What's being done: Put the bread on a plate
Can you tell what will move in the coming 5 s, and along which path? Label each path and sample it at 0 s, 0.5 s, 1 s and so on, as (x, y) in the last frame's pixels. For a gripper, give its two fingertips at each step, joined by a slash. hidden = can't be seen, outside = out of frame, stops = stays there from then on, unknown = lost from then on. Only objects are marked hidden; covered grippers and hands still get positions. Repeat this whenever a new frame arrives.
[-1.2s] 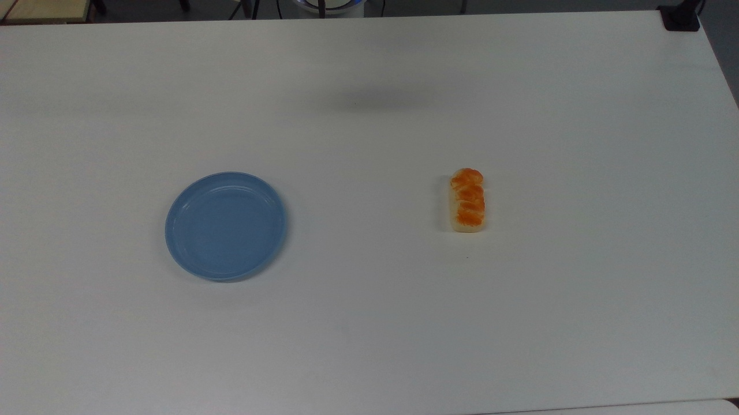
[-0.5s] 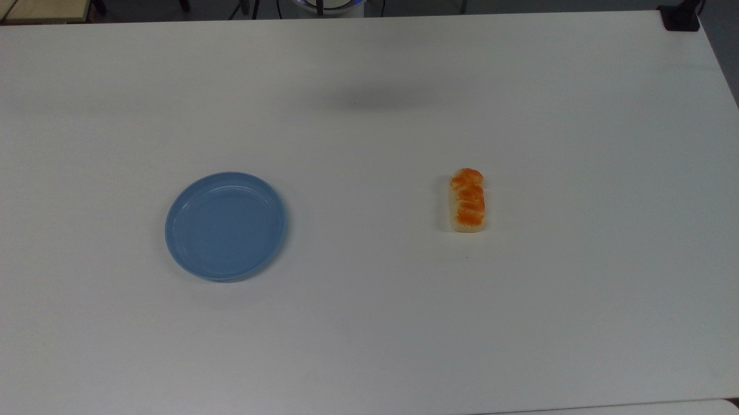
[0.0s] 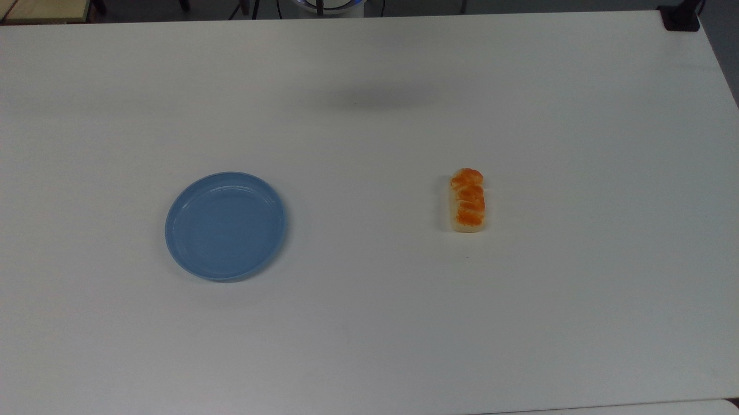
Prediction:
golden bread roll: (468, 201) (468, 201) (468, 201) (468, 201) (468, 201) (468, 201) (468, 201) (470, 201) (460, 207) (322, 213) (252, 219)
gripper: (251, 9)/(318, 11) (254, 10)/(321, 11) (274, 28)/(340, 27) (317, 73)/(381, 70) (372, 124)/(431, 122) (425, 178)/(477, 177) (444, 193)/(493, 194) (453, 200)/(491, 201) (454, 208)/(473, 207) (299, 221)/(320, 219) (229, 219)/(252, 216)

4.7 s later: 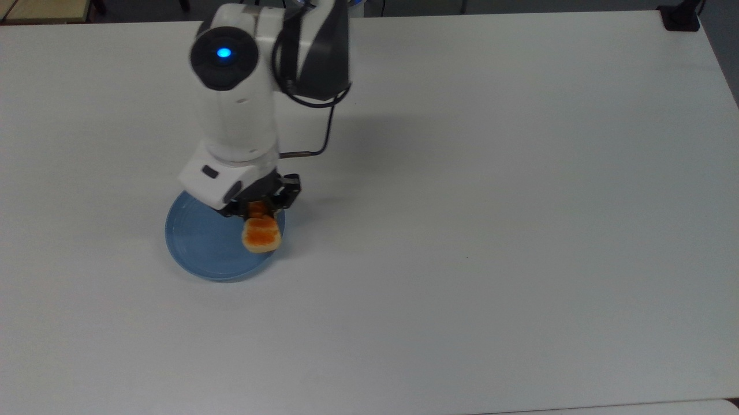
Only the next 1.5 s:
golden bread roll: (260, 216) (247, 221) stops
gripper: (252, 219)/(274, 216) (227, 220)/(255, 216) (208, 210)/(264, 205) (283, 89)/(347, 92)

